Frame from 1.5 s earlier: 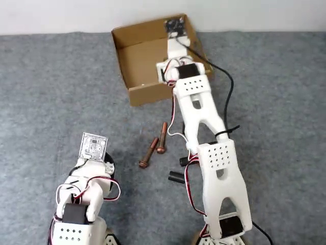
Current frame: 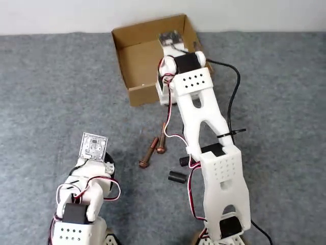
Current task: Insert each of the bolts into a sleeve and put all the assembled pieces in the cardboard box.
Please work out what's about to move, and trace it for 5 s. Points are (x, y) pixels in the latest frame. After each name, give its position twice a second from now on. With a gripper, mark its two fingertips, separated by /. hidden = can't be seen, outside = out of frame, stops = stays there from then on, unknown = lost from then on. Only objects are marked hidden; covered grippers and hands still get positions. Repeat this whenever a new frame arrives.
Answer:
black sleeve: (191, 128) (190, 128) (190, 128) (190, 128) hidden hidden (240, 161) (240, 162) stops
left gripper: (101, 152)/(105, 153) (101, 152)/(105, 153) (101, 152)/(105, 153) (101, 152)/(105, 153) (101, 152)/(105, 153) (100, 153)/(104, 153) (99, 152)/(103, 153) (115, 149)/(122, 153) (131, 146)/(142, 153) (144, 147)/(156, 154) (147, 151)/(155, 155)
right gripper: (171, 92)/(182, 90) (176, 106)/(188, 103) (182, 119)/(194, 117) (186, 129)/(198, 127) (188, 127)/(198, 126) (211, 143)/(221, 144) (233, 162)/(243, 166) (233, 163)/(244, 168) stops

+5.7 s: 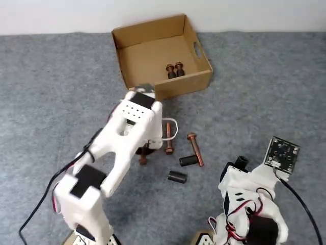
copper bolt: (145, 149) (112, 138) (102, 139) (104, 144) (105, 146) (105, 146) (105, 146) (106, 145) (106, 142) hidden hidden
black sleeve: (240, 164) (240, 164) (240, 164) (240, 164) (240, 164) (240, 164) (240, 164) (240, 164) (240, 164) (240, 164) (234, 164)
left gripper: (141, 151)/(149, 152) (110, 143)/(117, 137) (104, 143)/(108, 136) (103, 139)/(116, 128) (95, 134)/(115, 132) (95, 129)/(104, 142) (100, 130)/(102, 148) (106, 136)/(106, 149) (109, 136)/(110, 144) (103, 126)/(105, 133) (91, 125)/(97, 129)

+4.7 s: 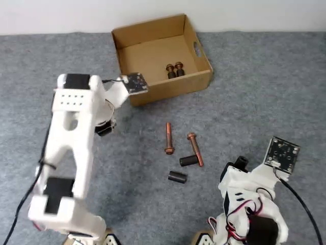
copper bolt: hidden hidden (88, 120) (107, 128) (127, 136) (138, 149) (145, 149) (148, 171) (167, 158) (186, 145) (192, 116)
black sleeve: (240, 164) (227, 161) (205, 151) (182, 159) (160, 166) (158, 165) (159, 167) (158, 170) (173, 159) (189, 148) (198, 141)
left gripper: (100, 122)/(103, 129) (87, 124)/(95, 127) (83, 116)/(93, 116) (100, 123)/(112, 122) (118, 131)/(130, 128) (126, 141)/(138, 139) (136, 139)/(147, 138) (143, 163)/(155, 166) (128, 159)/(138, 161) (113, 155)/(120, 155) (102, 154)/(107, 154)
right gripper: (232, 164)/(244, 170) (219, 163)/(232, 166) (198, 154)/(210, 154) (176, 163)/(187, 158) (154, 171)/(164, 162) (152, 171)/(162, 160) (153, 171)/(163, 161) (152, 173)/(161, 163) (167, 159)/(178, 153) (181, 146)/(194, 143) (185, 118)/(198, 117)

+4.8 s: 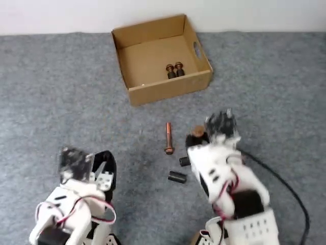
copper bolt: (198, 137) (184, 84) (171, 59) (164, 72) hidden hidden hidden hidden (161, 80) stops
black sleeve: (198, 141) hidden hidden hidden hidden hidden hidden hidden (162, 82) stops
left gripper: (103, 153)/(109, 152) (100, 156)/(104, 157) (97, 159)/(101, 159) (97, 159)/(101, 159) (95, 158)/(100, 159) stops
right gripper: (190, 138)/(203, 137) (178, 89)/(190, 87) (167, 66)/(177, 64) (159, 79)/(169, 77) (161, 81)/(171, 77) (164, 77)/(176, 72) (168, 99)/(178, 91) (171, 140)/(179, 128) (174, 180)/(180, 165) (173, 177)/(178, 167) (173, 177)/(179, 168)

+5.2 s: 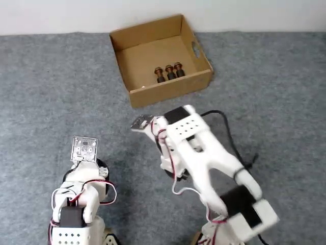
copper bolt: (196, 149) (196, 149) (196, 149) (196, 149) (196, 149) (196, 149) (196, 149) (187, 146) (185, 135) (181, 127) (162, 142)
black sleeve: (180, 173) hidden hidden hidden hidden (270, 177) (270, 177) (269, 176) (263, 173) (251, 170) (225, 162)
black sleeve: hidden (188, 158) (188, 158) (188, 158) (188, 158) (188, 158) (188, 158) (177, 158) (169, 160) stops
left gripper: (94, 158)/(98, 159) (96, 158)/(100, 159) (103, 140)/(107, 140) (132, 140)/(142, 140) (162, 139)/(176, 140) (186, 139)/(203, 141) (190, 145)/(202, 145) (183, 143)/(192, 143) (181, 129)/(190, 129) (177, 118)/(186, 119) (157, 130)/(167, 131)
right gripper: (173, 177)/(179, 168) (214, 157)/(224, 154) (247, 159)/(257, 163) (253, 165)/(263, 170) (258, 170)/(269, 176) (262, 175)/(274, 182) (262, 175)/(274, 182) (261, 174)/(272, 181) (255, 172)/(266, 178) (243, 169)/(256, 174) (218, 164)/(232, 165)

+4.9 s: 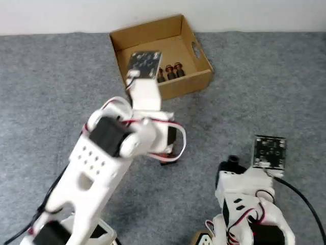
copper bolt: (164, 141) (154, 145) (153, 137) (151, 129) (153, 132) (158, 141) (163, 150) (170, 154) (202, 136) (186, 91) (172, 70)
black sleeve: (233, 163) (196, 158) (180, 158) (170, 159) (168, 157) (168, 158) (168, 160) (170, 159) (201, 140) hidden hidden
left gripper: (160, 129)/(170, 130) (148, 136)/(158, 137) (145, 129)/(156, 129) (142, 122)/(154, 122) (144, 126)/(155, 127) (146, 134)/(159, 143) (148, 142)/(162, 158) (140, 142)/(161, 157) (95, 139)/(99, 139) (98, 153)/(102, 153) (97, 153)/(101, 153)
right gripper: (225, 164)/(239, 167) (189, 162)/(203, 160) (174, 163)/(186, 157) (162, 161)/(175, 156) (160, 159)/(173, 151) (160, 160)/(173, 151) (160, 160)/(173, 151) (165, 159)/(176, 150) (193, 137)/(208, 137) (181, 96)/(193, 94) (167, 77)/(178, 75)

